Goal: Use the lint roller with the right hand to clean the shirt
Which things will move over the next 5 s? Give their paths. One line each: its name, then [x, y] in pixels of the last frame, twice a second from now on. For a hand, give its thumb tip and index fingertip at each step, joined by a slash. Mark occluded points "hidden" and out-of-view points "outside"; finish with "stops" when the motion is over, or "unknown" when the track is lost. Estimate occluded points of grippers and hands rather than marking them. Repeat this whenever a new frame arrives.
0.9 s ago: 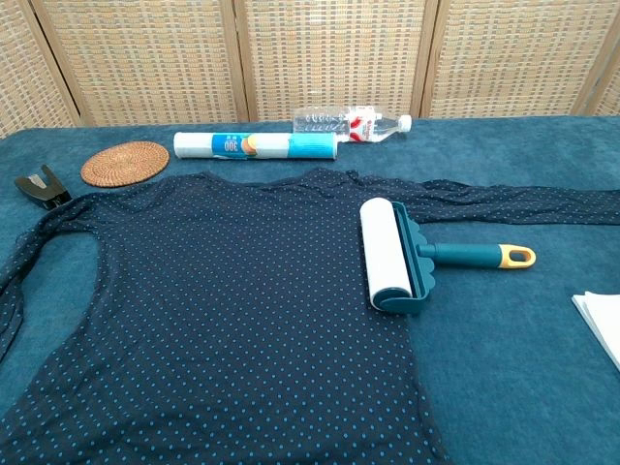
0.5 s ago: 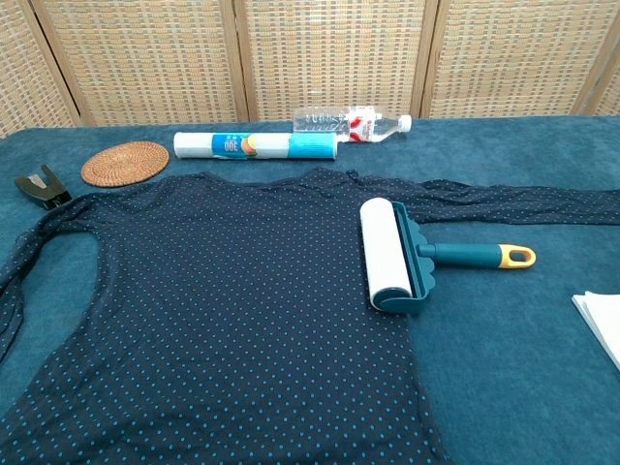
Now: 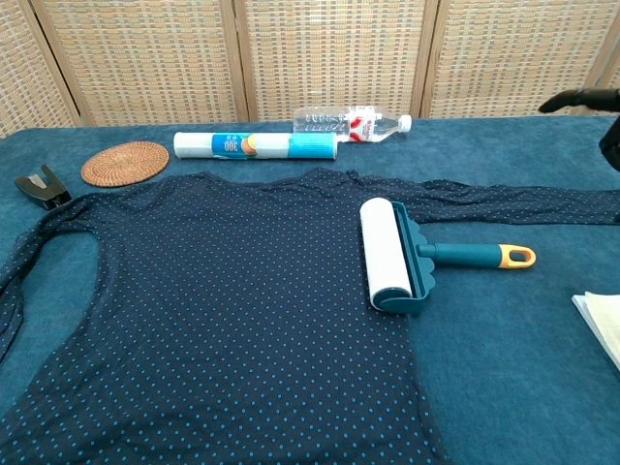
teal lint roller with white roll: [415, 256] [415, 256] [415, 256] [415, 256] [405, 231] [409, 190] [403, 194] [360, 235] [313, 291] [327, 276] [423, 193]
right robot hand: [618, 172]/[540, 109] [514, 258]/[469, 205] [490, 269]/[463, 238] [476, 269]/[453, 245] [462, 221]/[442, 201] [452, 157]/[433, 148] [438, 150]/[420, 146] [397, 189]/[379, 185] [348, 239]/[329, 235] [357, 226]/[339, 221] [451, 153]/[433, 151]

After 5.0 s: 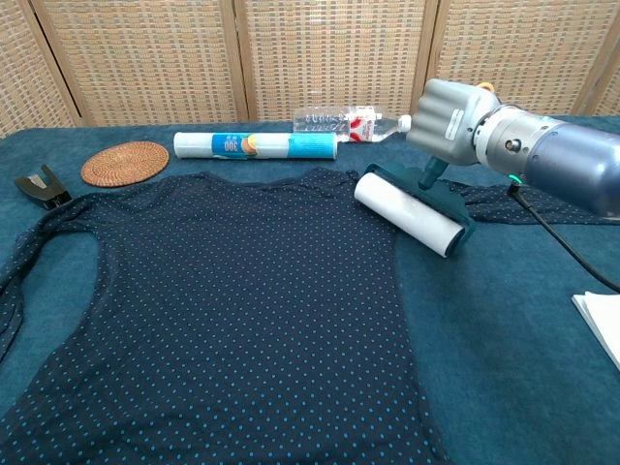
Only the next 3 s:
teal lint roller with white roll: [423, 193] [389, 223] [342, 291] [314, 338] [322, 318] [350, 238] [365, 213]
right robot hand: [451, 153]/[433, 151] [420, 184]/[401, 180] [369, 246]/[349, 242] [338, 288]/[317, 284] [344, 272]/[323, 267] [369, 200]/[350, 196] [380, 171]/[357, 168]

